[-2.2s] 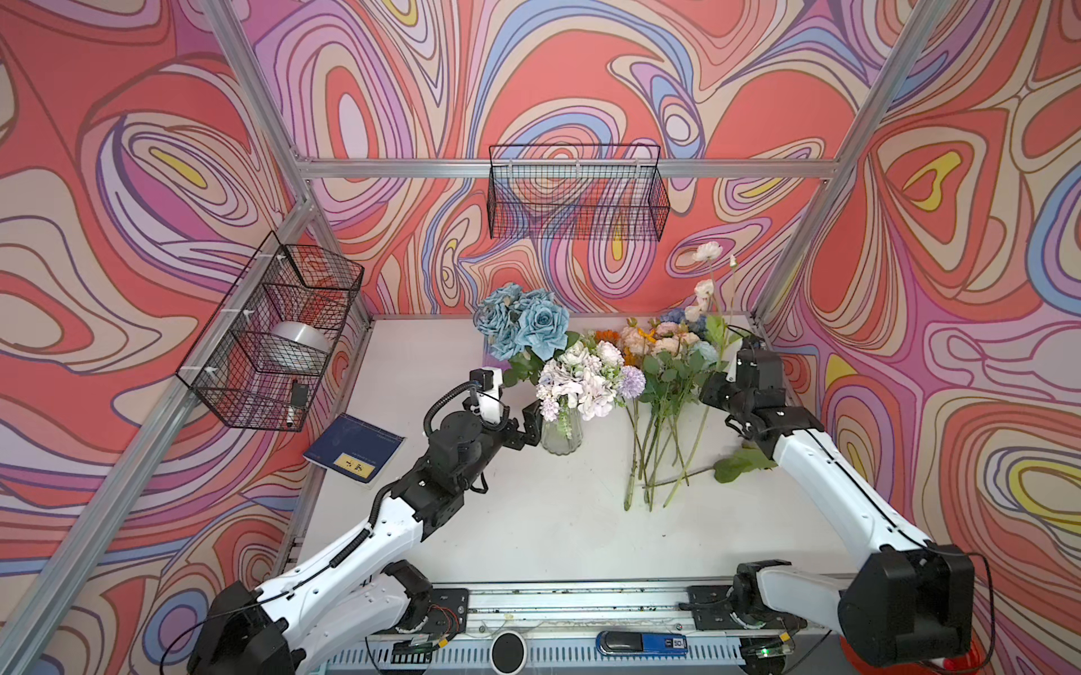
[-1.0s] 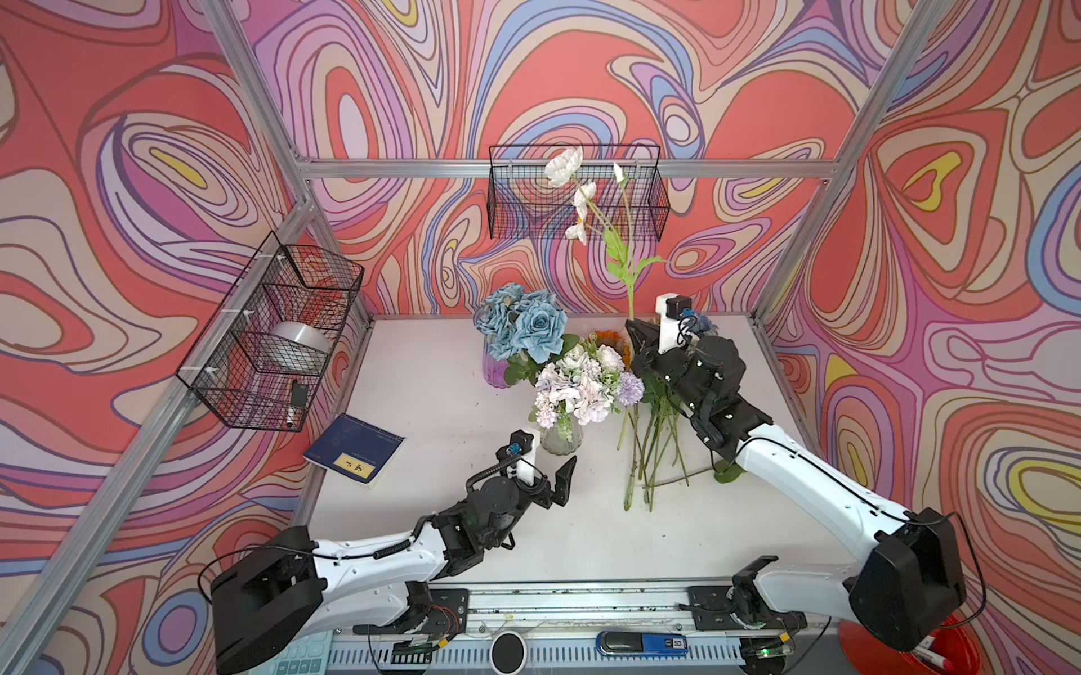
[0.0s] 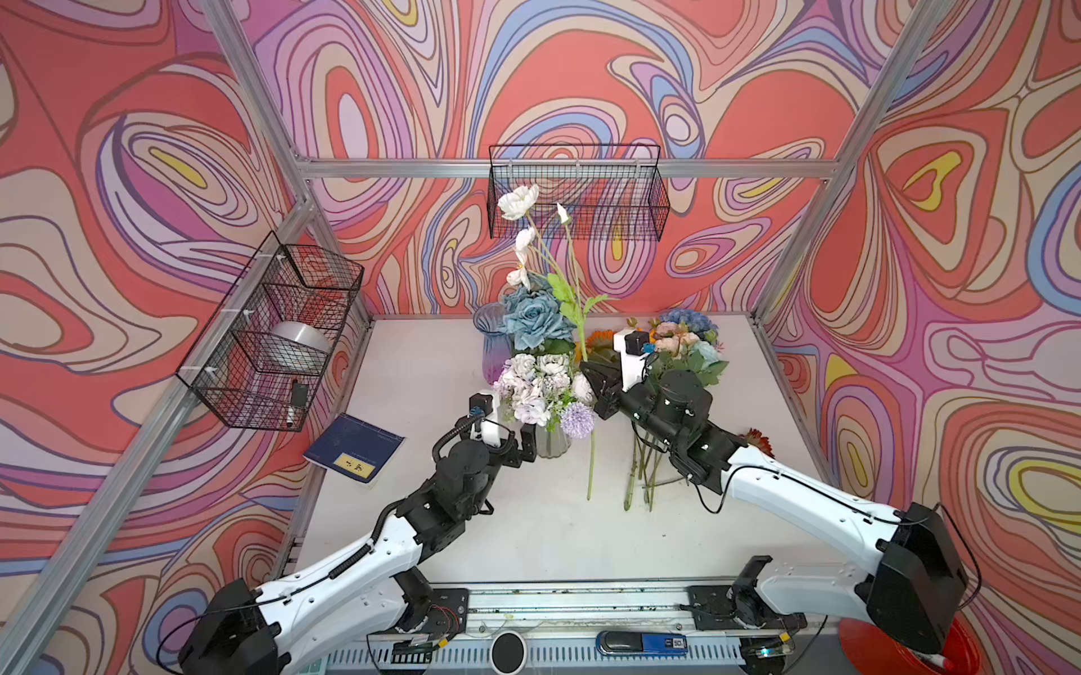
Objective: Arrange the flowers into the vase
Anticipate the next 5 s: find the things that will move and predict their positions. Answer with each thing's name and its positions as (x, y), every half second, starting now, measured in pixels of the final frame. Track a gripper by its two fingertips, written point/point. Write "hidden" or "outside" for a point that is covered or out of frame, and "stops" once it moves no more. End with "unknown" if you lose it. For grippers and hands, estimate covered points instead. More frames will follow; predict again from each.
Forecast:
white poppy stem: (562, 310) (565, 312) (594, 304) (607, 302) (612, 299) (630, 260) (645, 227) (658, 209) (650, 218) (611, 270) (586, 303)
pink and lilac bouquet: (547, 397) (536, 392) (537, 390) (538, 387) (533, 377) (525, 373) stops
robot's left gripper: (490, 406)/(535, 414) (469, 387)/(514, 389) (500, 432)/(542, 443) (522, 406)/(564, 416) (511, 379)/(554, 385) (498, 370)/(541, 374) (487, 373)/(530, 373) stops
robot's right gripper: (581, 364)/(583, 363) (581, 370)/(583, 369) (620, 358)/(622, 357) (621, 359)/(623, 358) (624, 363)/(625, 363) (634, 346)/(636, 345) (636, 303)/(638, 302) (625, 298)/(627, 297) (630, 287)/(632, 286) (593, 335)/(594, 334) (574, 361)/(576, 361)

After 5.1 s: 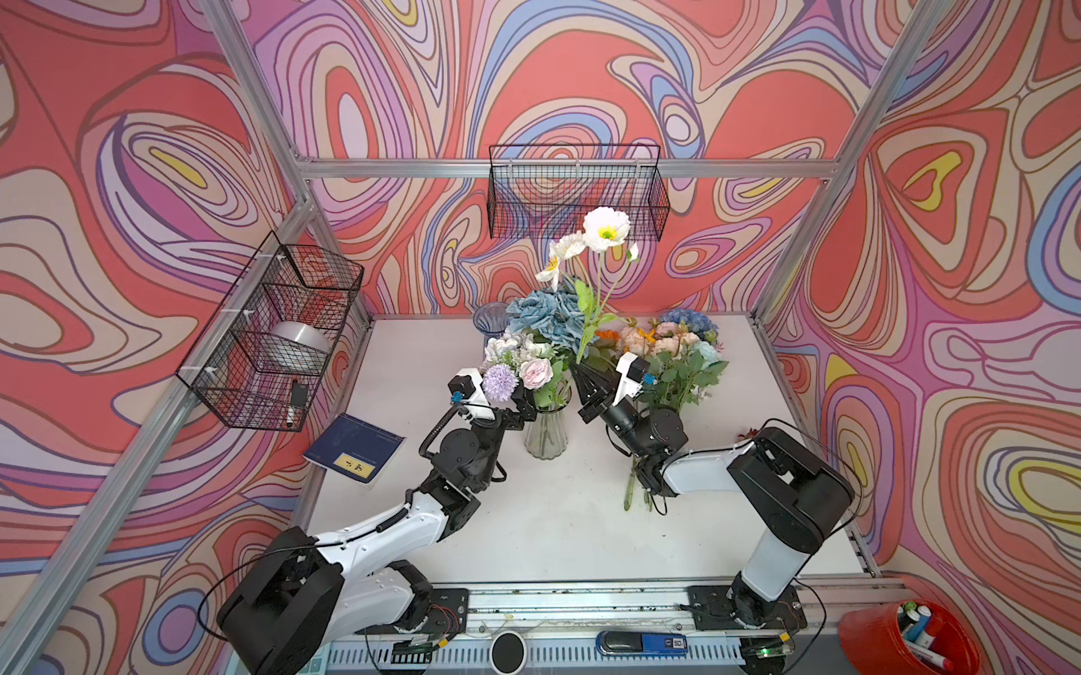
white poppy stem: (583, 307) (590, 311) (603, 313) stops
yellow-orange poppy stem: (638, 402) (638, 402) (638, 402) (638, 402) (638, 402) (638, 402) (647, 383) (664, 348) (703, 291) (731, 231) (707, 214)
robot's right gripper: (573, 364)/(574, 363) (563, 393)/(574, 385) (577, 412)/(590, 404) (605, 371)/(623, 367) (644, 404)/(658, 407) (631, 408)/(645, 411) (635, 408)/(637, 409) (661, 365)/(664, 366) (703, 338)/(706, 338) (718, 301)/(720, 299) (675, 280)/(676, 278)

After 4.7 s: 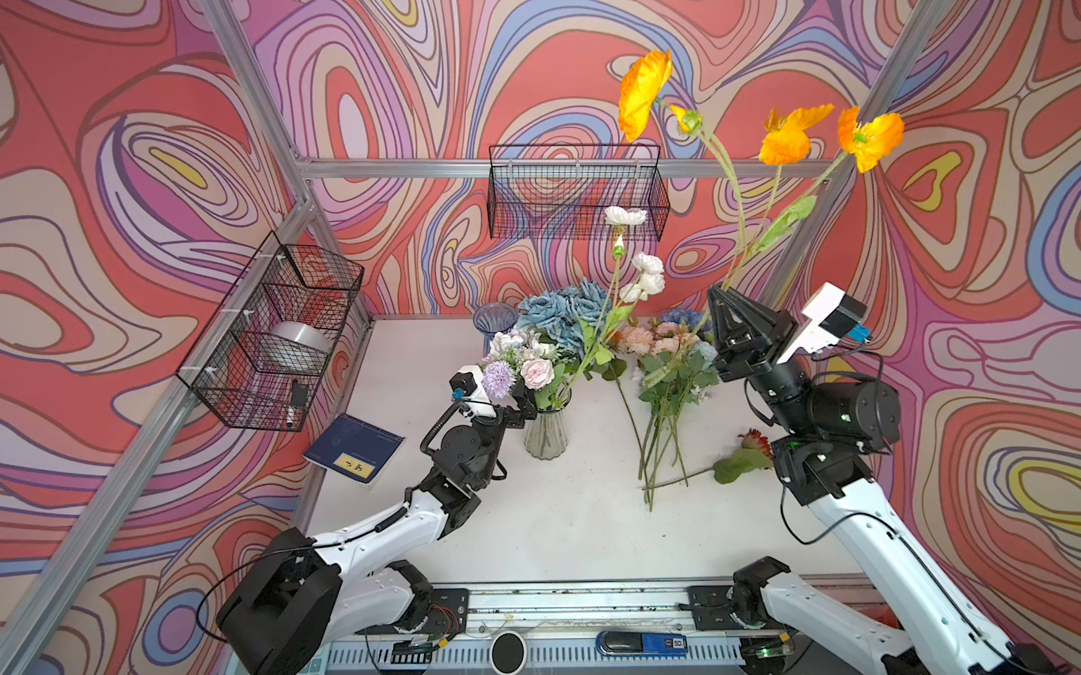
yellow-orange poppy stem: (743, 202) (676, 224) (622, 263) (605, 281) (573, 307) (557, 327) (565, 333) (558, 336) stops
robot's right gripper: (711, 287)/(713, 285) (649, 293)/(650, 290) (609, 322)/(611, 319) (598, 324)/(600, 322) (567, 355)/(569, 352) (559, 375)/(560, 373) (565, 379)/(575, 368) (575, 366)/(576, 365) (568, 379)/(569, 378) (582, 393)/(595, 382) (617, 401)/(636, 399)

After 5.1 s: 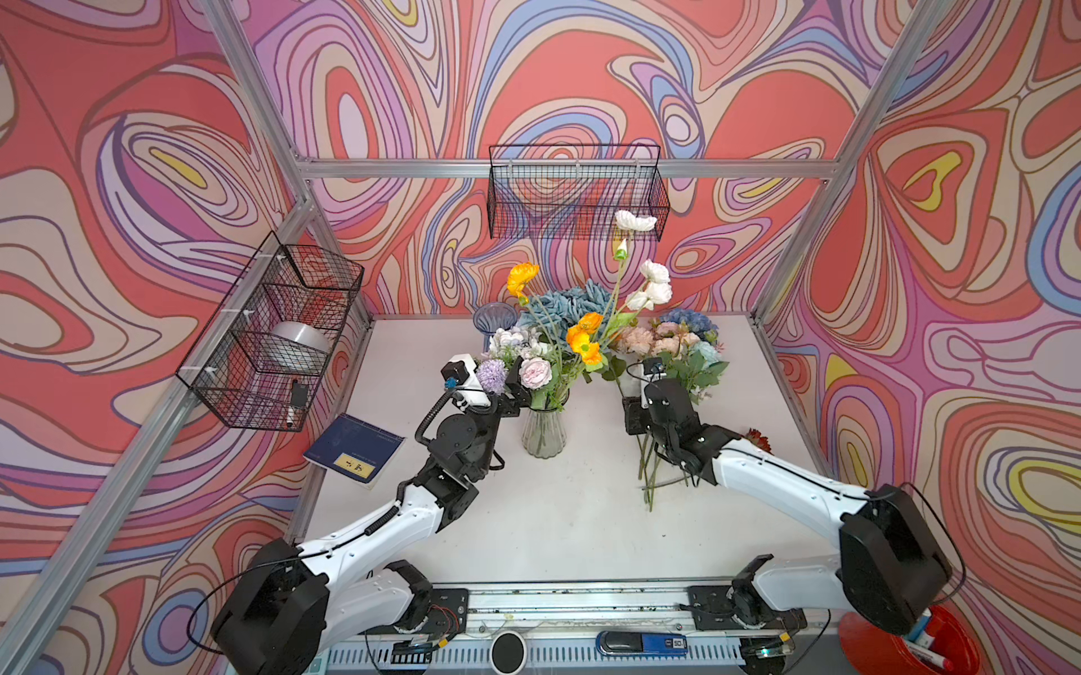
orange sunflower: (620, 381) (620, 381) (620, 382) (625, 381) (649, 359) (709, 300) (702, 293) (662, 295) (659, 314) (658, 335) (599, 344)
robot's left gripper: (479, 361)/(521, 358) (476, 361)/(519, 357) (475, 360)/(518, 357) (474, 361)/(518, 359) (458, 358)/(502, 361) (463, 401)/(504, 410) (500, 411)/(537, 422) (507, 384)/(543, 394) (498, 379)/(536, 384) stops
robot's right gripper: (623, 400)/(642, 398) (613, 393)/(630, 391) (620, 396)/(630, 393) (623, 400)/(624, 400) (637, 364)/(638, 364) (695, 326)/(696, 326) (678, 330)/(679, 330) (634, 332)/(635, 331) (616, 342)/(618, 341) (611, 354)/(613, 352) (570, 365)/(571, 364)

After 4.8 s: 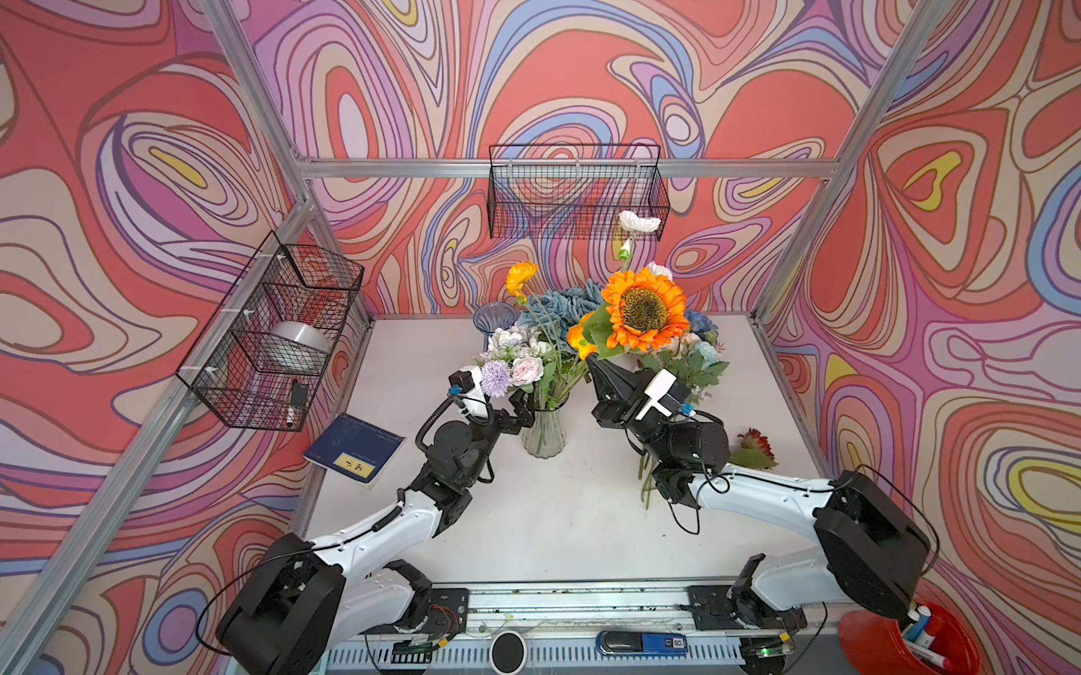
white poppy stem: (616, 317) (613, 316) (615, 316) (616, 316) (616, 316) (616, 316) (618, 316) (626, 318) (634, 320) stops
orange sunflower: (618, 339) (569, 351) (588, 369) (606, 386) (602, 388) (601, 389) (602, 388) (606, 389) stops
red sunflower: (728, 462) (728, 462) (728, 462) (728, 462) (728, 462) (728, 462) (728, 461) (731, 452) (734, 443) (743, 416) (771, 318)
robot's left gripper: (494, 377)/(532, 380) (494, 378)/(533, 380) (494, 378)/(532, 381) (495, 380)/(533, 384) (497, 388)/(535, 393) (505, 406)/(543, 419) (521, 421)/(557, 437) (536, 414)/(570, 429) (536, 416)/(571, 429) (521, 416)/(556, 431) (512, 394)/(546, 407)
robot's right gripper: (589, 357)/(590, 356) (557, 379)/(558, 378) (555, 387)/(556, 385) (574, 407)/(589, 395) (608, 419)/(627, 416) (666, 426)/(685, 438) (691, 443)/(708, 462) (703, 459)/(715, 481) (703, 463)/(706, 469) (729, 428)/(730, 429) (741, 336)/(742, 337)

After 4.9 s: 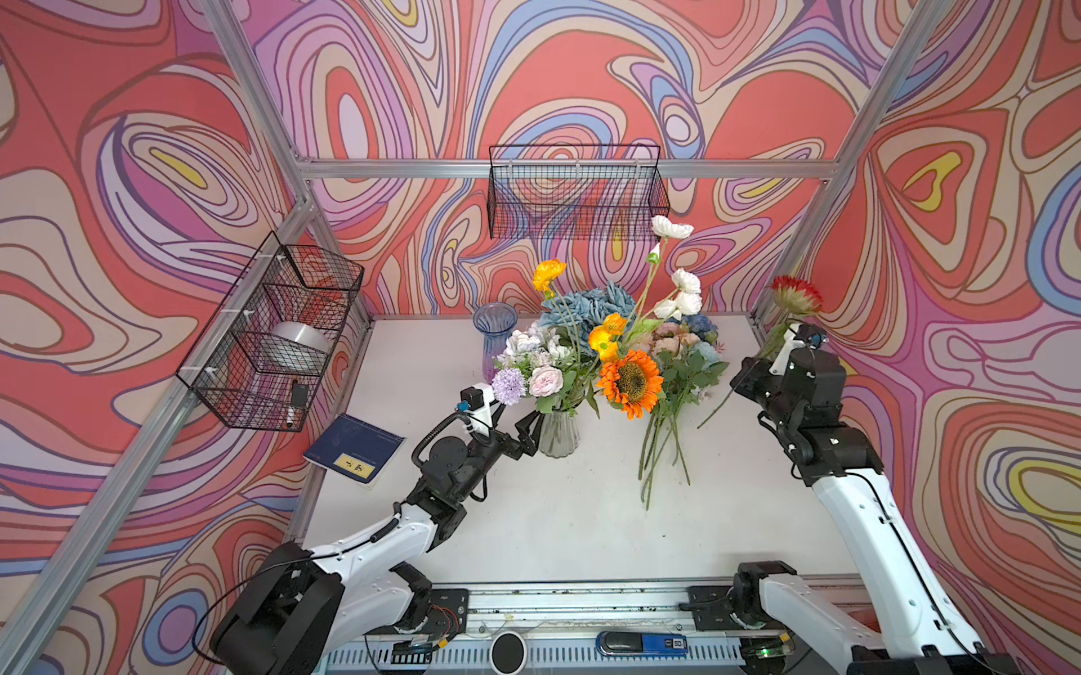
orange sunflower: (613, 391) (613, 391) (613, 391) (613, 391) (613, 390) (619, 383) (618, 385) (620, 374) (624, 366) (627, 371) (633, 381)
red sunflower: (768, 341) (782, 224) (634, 243) (510, 329) (495, 372) (524, 390) (538, 401) (541, 396) (546, 389) (555, 391) (566, 413)
robot's left gripper: (510, 396)/(545, 409) (513, 394)/(546, 403) (507, 394)/(539, 400) (509, 389)/(541, 398) (516, 377)/(546, 387) (510, 365)/(541, 373) stops
robot's right gripper: (746, 359)/(747, 360) (725, 270)/(726, 269) (630, 278)/(631, 277) (487, 397)/(488, 395) (515, 418)/(516, 416) (543, 398)/(544, 396) (549, 391)/(550, 390) (538, 395)/(539, 393) (556, 394)/(557, 393) (556, 399)/(557, 398) (555, 407)/(570, 391)

